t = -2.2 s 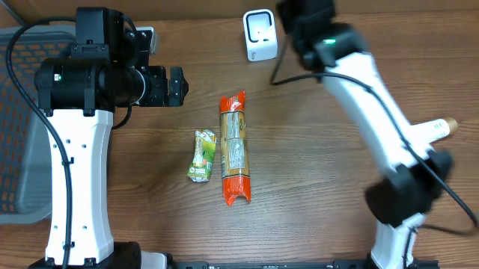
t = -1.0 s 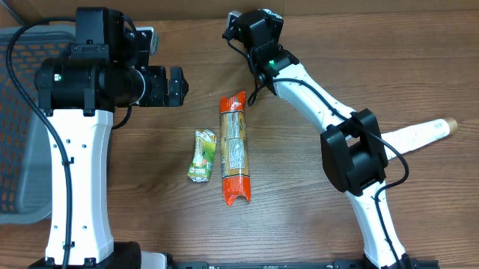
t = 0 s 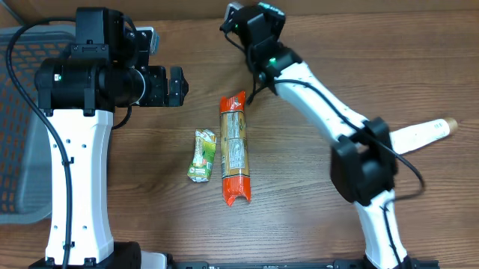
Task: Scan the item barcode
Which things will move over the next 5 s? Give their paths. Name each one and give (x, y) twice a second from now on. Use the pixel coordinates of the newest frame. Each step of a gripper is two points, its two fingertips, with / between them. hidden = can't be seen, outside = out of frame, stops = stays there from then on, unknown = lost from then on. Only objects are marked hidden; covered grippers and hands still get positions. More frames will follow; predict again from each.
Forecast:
teal wipes packet: (270, 13) (333, 52) (395, 90) (398, 109) (388, 102) stops
orange-ended spaghetti pack: (235, 148) (235, 148) (235, 148) (235, 148) (235, 148) (235, 148) (235, 148) (235, 148) (228, 153) (258, 125) (304, 78)
robot's right gripper: (273, 14)/(273, 14) (342, 62)/(342, 62) (413, 93)/(413, 93) (411, 109)/(424, 121) (383, 77)/(409, 97) (270, 116)/(297, 118) (234, 149)/(256, 146) (228, 159)/(246, 157) (228, 161)/(231, 161) (257, 119)/(258, 119) (309, 84)/(308, 83)

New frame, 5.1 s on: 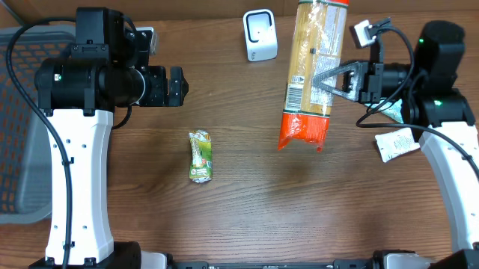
orange-ended spaghetti pack: (314, 69) (315, 60) (312, 42) (279, 27) (264, 13) (247, 14) (244, 24) (276, 28) (377, 48) (412, 106) (416, 117)
robot's right gripper: (313, 81)/(312, 80) (313, 68)/(313, 68) (314, 48)/(316, 49) (272, 11)/(276, 10) (270, 16)/(272, 13) (254, 16)/(255, 13) (256, 24)/(256, 22) (275, 33)/(276, 30) (390, 55)/(393, 57) (405, 107)/(407, 110) (395, 102)/(412, 126)

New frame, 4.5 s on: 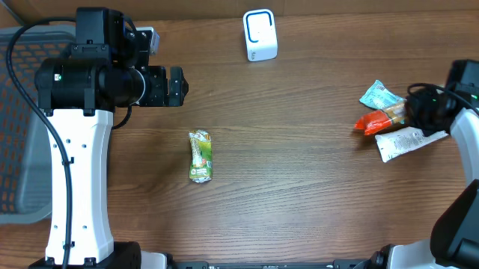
orange-ended spaghetti pack: (414, 110) (416, 117) (418, 121) stops
green snack pouch: (201, 156) (201, 156) (201, 156) (201, 156) (201, 156) (209, 150) (222, 145) (227, 145) (229, 147) (241, 148) (258, 147)
white tube with gold cap: (415, 137) (419, 144) (421, 147) stops
robot's right gripper: (406, 107)/(409, 112) (393, 102)/(410, 126) (309, 96)/(334, 105) (208, 146)/(235, 143) (195, 165)/(222, 158) (209, 165)/(233, 160) (243, 152)/(267, 151) (217, 127)/(240, 123) (194, 147)/(216, 142) (229, 164)/(253, 162) (276, 116)/(304, 123)

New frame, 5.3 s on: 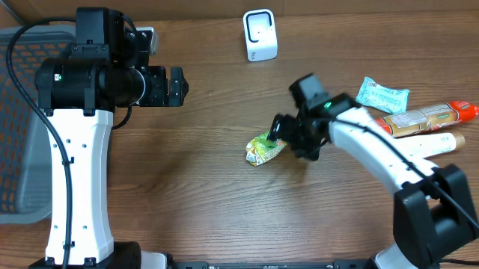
green snack pouch: (269, 146) (271, 143) (275, 137) (273, 142) (272, 142) (272, 141) (280, 119) (292, 82) (295, 88) hidden hidden
robot's right gripper: (268, 141)/(295, 153) (248, 150)/(272, 166) (260, 151)/(270, 158) (267, 156)/(292, 155) (260, 154)/(284, 156) (272, 160)/(274, 160) (278, 151)/(278, 151) (287, 111)/(287, 110) (287, 108)/(287, 108) (301, 128)/(301, 128) (304, 61)/(304, 61)

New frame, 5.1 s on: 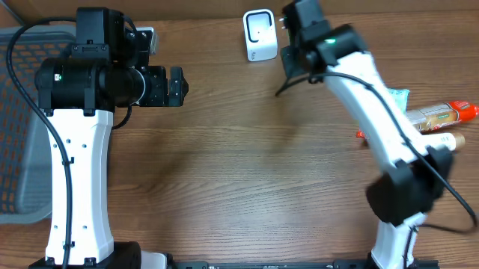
green snack pouch: hidden hidden (267, 13) (267, 14) (268, 14) (266, 14) (263, 12) (260, 7) hidden (395, 107) (395, 107)
robot's right gripper: (301, 56)/(301, 56) (294, 16)/(294, 16) (289, 29)/(289, 29) (288, 28)/(288, 28) (289, 29)/(289, 29) (287, 27)/(287, 27) (287, 30)/(287, 30) (312, 35)/(312, 35) (395, 82)/(395, 82) (382, 97)/(387, 106) (365, 63)/(396, 88)

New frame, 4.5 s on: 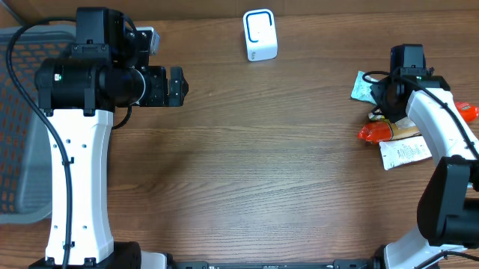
robot's left gripper: (140, 88)/(184, 89) (140, 88)/(184, 89) (140, 88)/(184, 89) (141, 88)/(184, 89) (140, 88)/(184, 89) (141, 88)/(184, 89) (141, 88)/(184, 89) (141, 88)/(184, 89) (124, 88)/(172, 91) (126, 125)/(174, 130) (143, 150)/(185, 156)
robot's right gripper: (380, 97)/(386, 107) (366, 64)/(398, 90) (397, 118)/(441, 135) (396, 120)/(441, 129) (361, 140)/(400, 139) (348, 153)/(385, 150) stops

